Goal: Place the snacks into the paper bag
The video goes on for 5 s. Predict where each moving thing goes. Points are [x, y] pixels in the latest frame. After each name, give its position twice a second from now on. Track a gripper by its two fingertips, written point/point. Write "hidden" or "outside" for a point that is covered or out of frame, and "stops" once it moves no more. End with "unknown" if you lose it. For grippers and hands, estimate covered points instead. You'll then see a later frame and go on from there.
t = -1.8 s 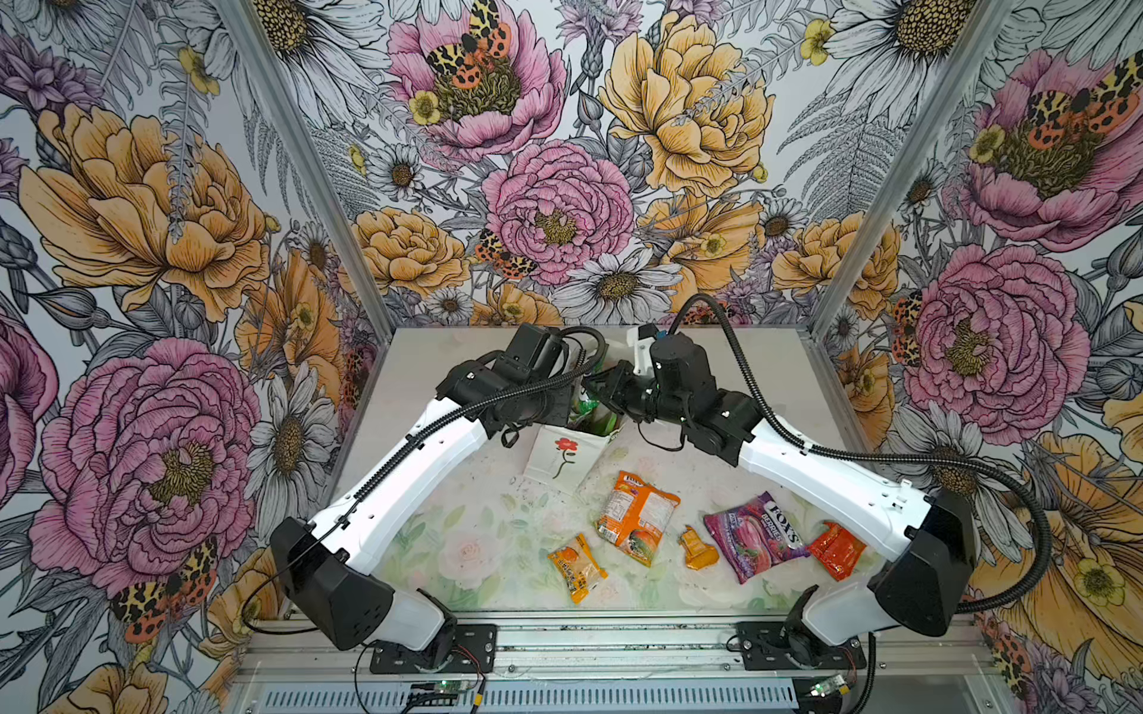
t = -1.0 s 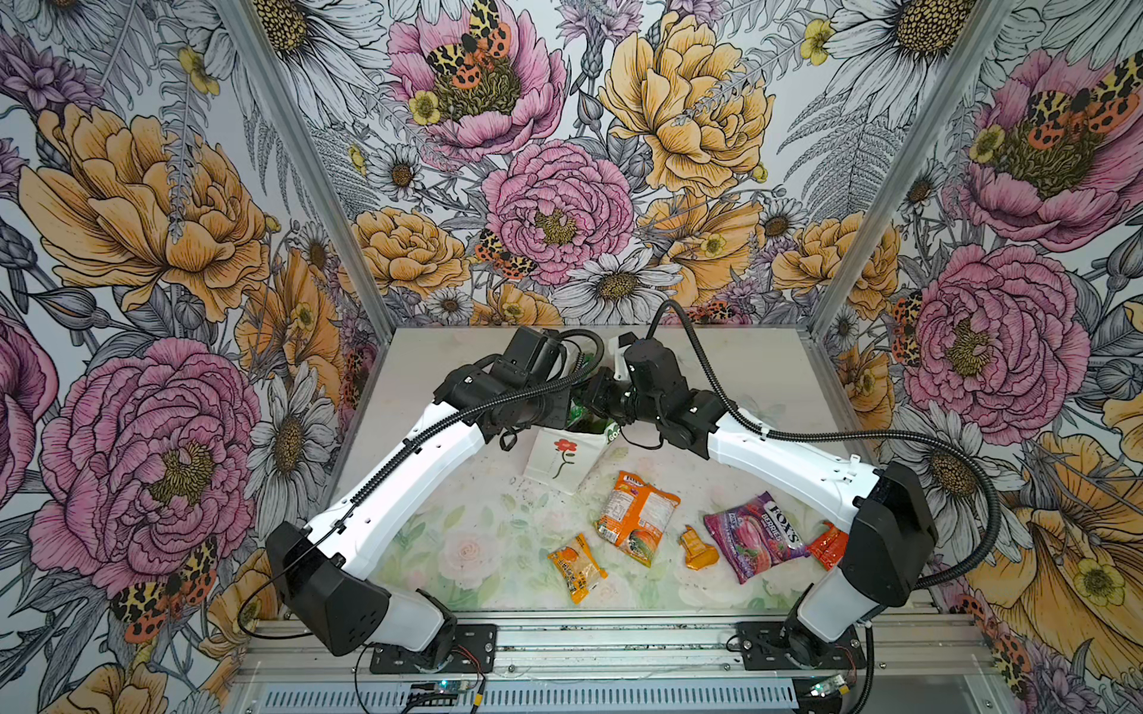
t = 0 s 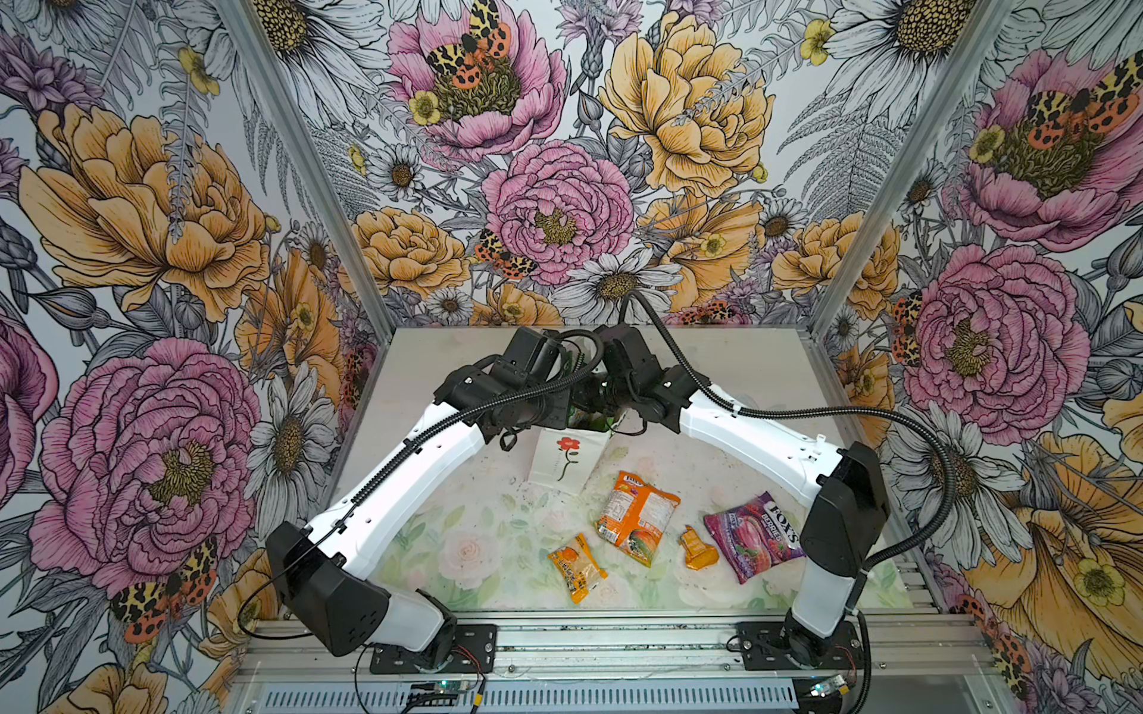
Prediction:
purple Fox's candy packet: [755, 535] [755, 535] [755, 535] [755, 535] [755, 535] [755, 535] [755, 535] [755, 535] [752, 534] [739, 514] [733, 500]
robot's left gripper: [559, 406]/[560, 406] [557, 406]/[558, 406] [549, 404]/[551, 405] [538, 400]/[539, 400] [528, 397]/[529, 397] stops
robot's right gripper: [557, 391]/[557, 392] [555, 393]/[556, 393] [548, 393]/[559, 398] [557, 374]/[580, 383] [626, 356]/[649, 365] [688, 428]/[716, 438] [710, 508]/[746, 525] [729, 529]/[770, 555] [719, 534]/[759, 559] [675, 477]/[712, 495] [739, 486]/[776, 512]

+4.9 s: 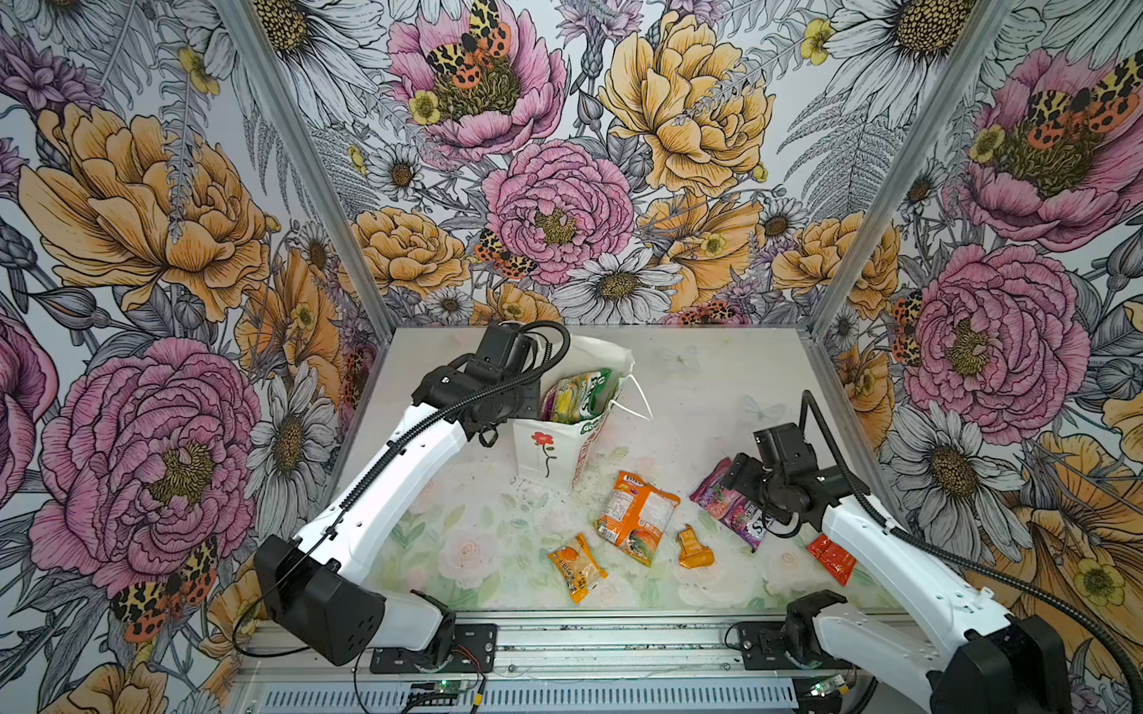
purple Fox's candy packet: [736, 502] [722, 495] [711, 488] [706, 483] [703, 481] [702, 480] [723, 471] [755, 468] [732, 403] [690, 375] [635, 372]
robot's right gripper: [727, 476]/[764, 500] [729, 492]/[763, 516] [699, 469]/[734, 487] [734, 491]/[763, 514] [723, 497]/[729, 503] [725, 493]/[727, 495] [742, 478]/[744, 480] [757, 458]/[758, 459] [743, 395]/[745, 397] [687, 343]/[689, 344] [617, 344]/[619, 344]

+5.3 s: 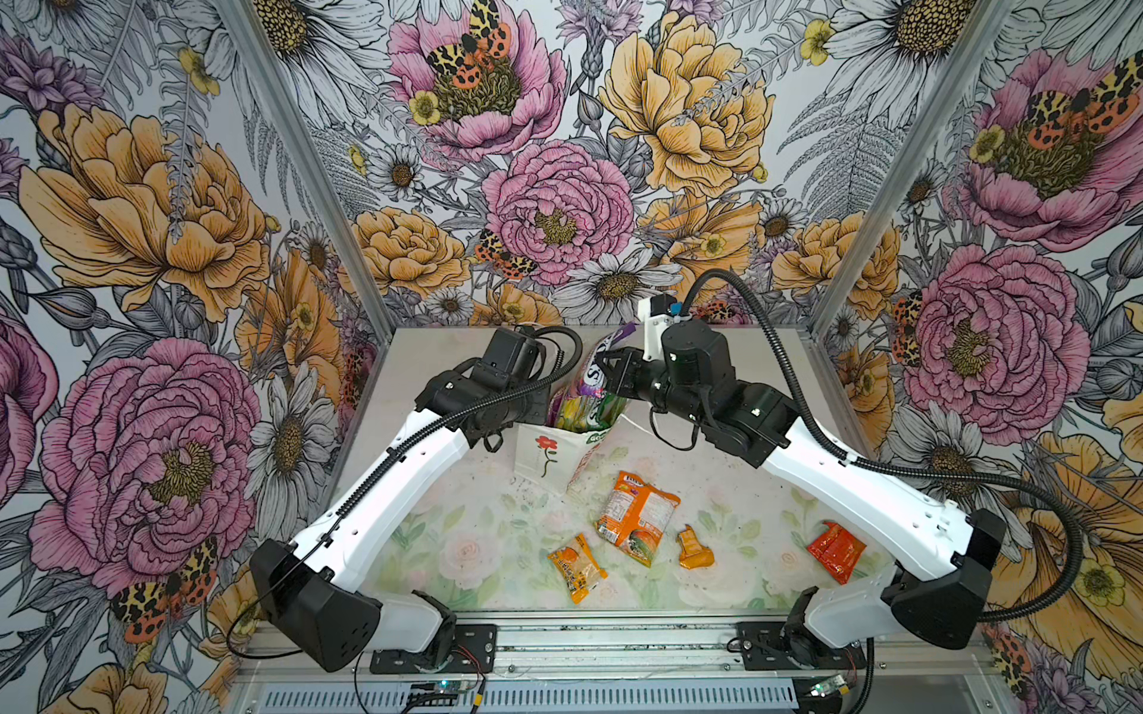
purple Fox's candy packet: [598, 369] [578, 381] [571, 389] [567, 400] [570, 406] [574, 407] stops
large orange and white snack packet: [638, 516] [638, 516] [638, 516] [638, 516] [638, 516] [638, 516] [638, 516] [638, 516] [638, 516] [636, 514] [658, 503]
robot's right gripper: [598, 356]/[601, 357] [566, 365]/[568, 366] [560, 379]/[563, 379] [555, 386]/[558, 387] [551, 385]/[564, 389] [564, 368]/[587, 374] [619, 373]/[644, 376] [657, 455]/[688, 450] [629, 497]/[661, 487] [621, 509]/[653, 497] [668, 476]/[703, 477]

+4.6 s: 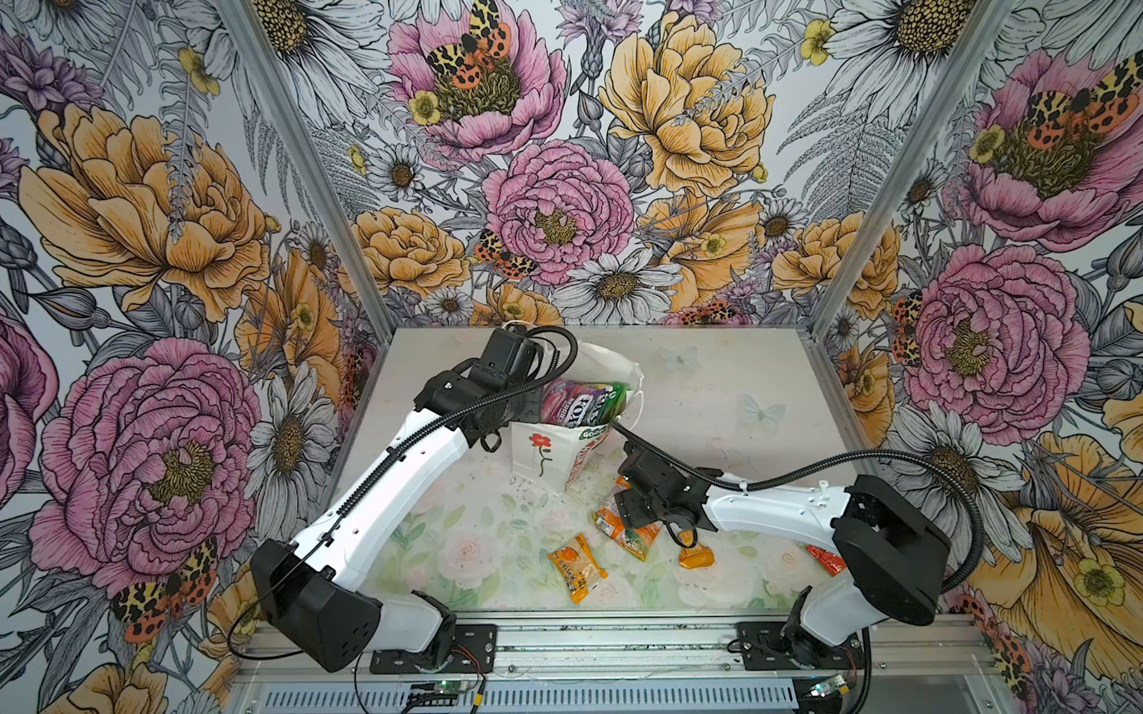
large orange and white snack packet: [636, 514] [662, 501] [682, 489] [682, 482] [681, 475] [680, 470] [680, 470] [679, 471] [688, 456] [703, 427] [718, 362]
robot's right gripper: [621, 506]/[654, 494] [672, 476]/[707, 478] [676, 512]/[710, 511] [638, 508]/[666, 507] [652, 472]/[680, 472] [704, 469]/[733, 479] [694, 470]/[699, 472] [698, 475]/[699, 475] [707, 457]/[708, 458] [719, 430]/[719, 431] [734, 366]/[734, 366]

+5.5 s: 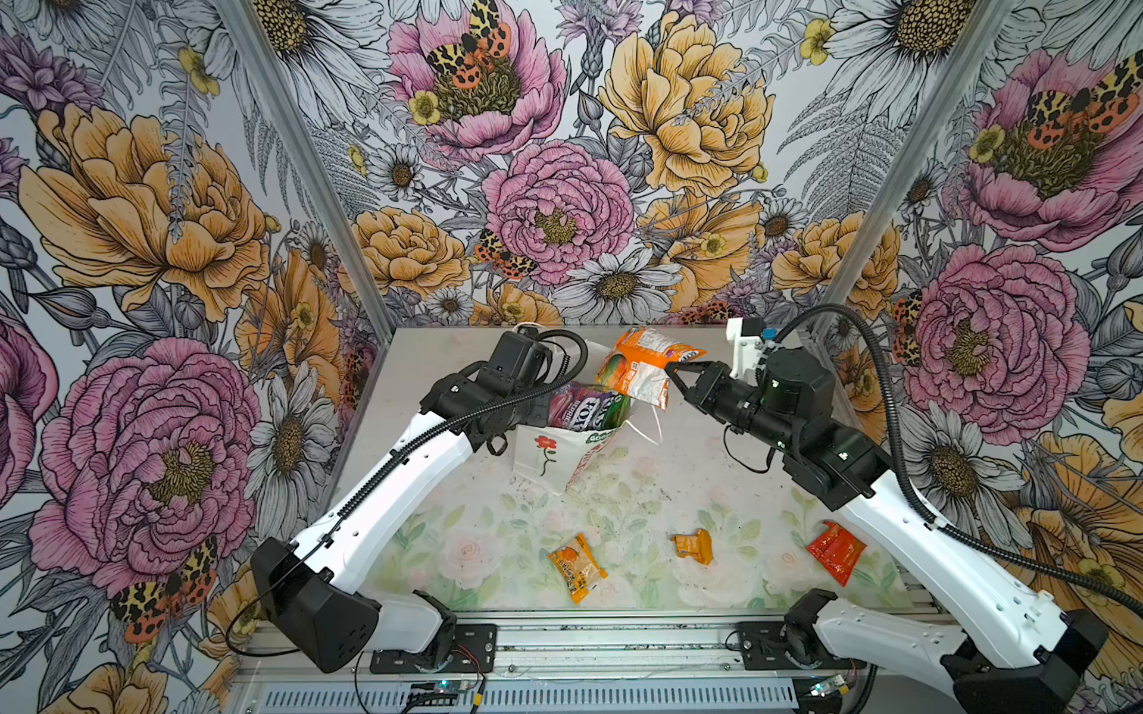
large orange and white snack packet: [645, 366] [613, 391] [597, 405] [584, 405] [577, 407] stops
robot's right gripper: [667, 367]/[667, 367] [630, 386]/[631, 386] [616, 393]/[616, 394] [594, 389]/[595, 389] [571, 395]/[572, 395] [563, 394]/[567, 397] [560, 388]/[575, 394] [609, 371]/[626, 376] [704, 420]/[736, 434] [765, 472]/[809, 505] [817, 509]/[856, 555]

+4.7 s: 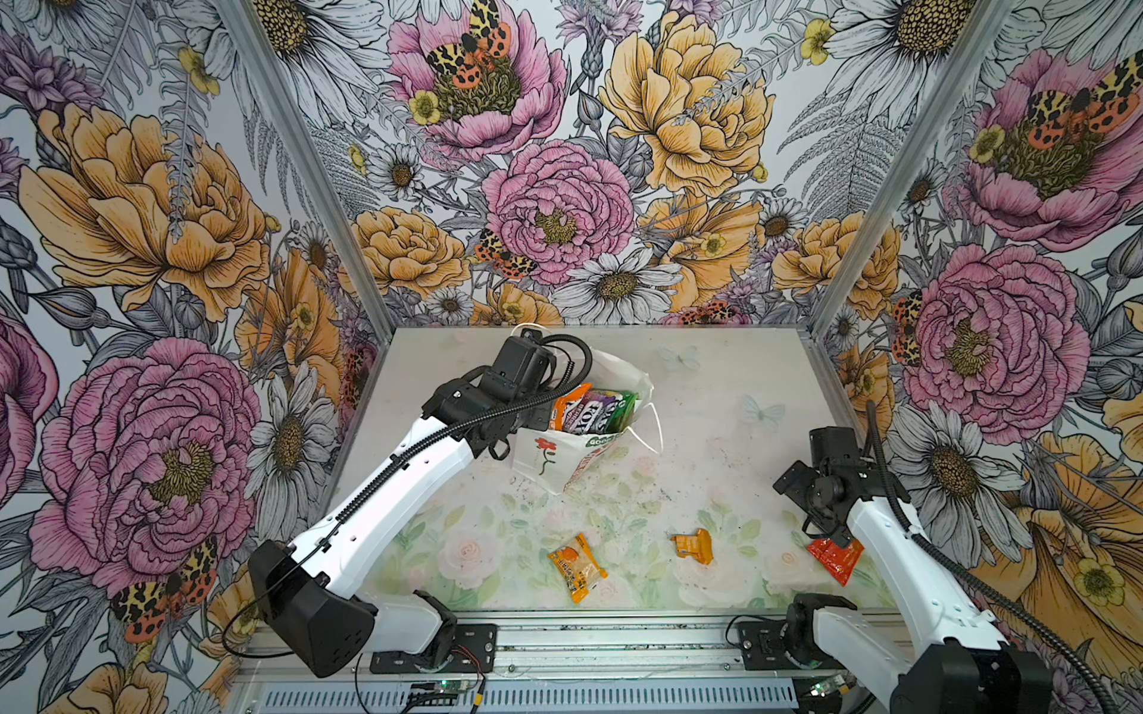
small red snack packet: [836, 553] [832, 555] [809, 539] [759, 512] [752, 507] [752, 507] [753, 505] [754, 497] [750, 483] [754, 441] [721, 399]
robot's right gripper: [789, 489]/[832, 527] [815, 517]/[850, 564] [788, 509]/[821, 553] [718, 493]/[759, 523] [721, 472]/[766, 495] [767, 488]/[807, 516] [749, 503]/[772, 522] [757, 501]/[758, 502] [753, 488]/[755, 489] [758, 447]/[759, 448] [733, 393]/[735, 394]

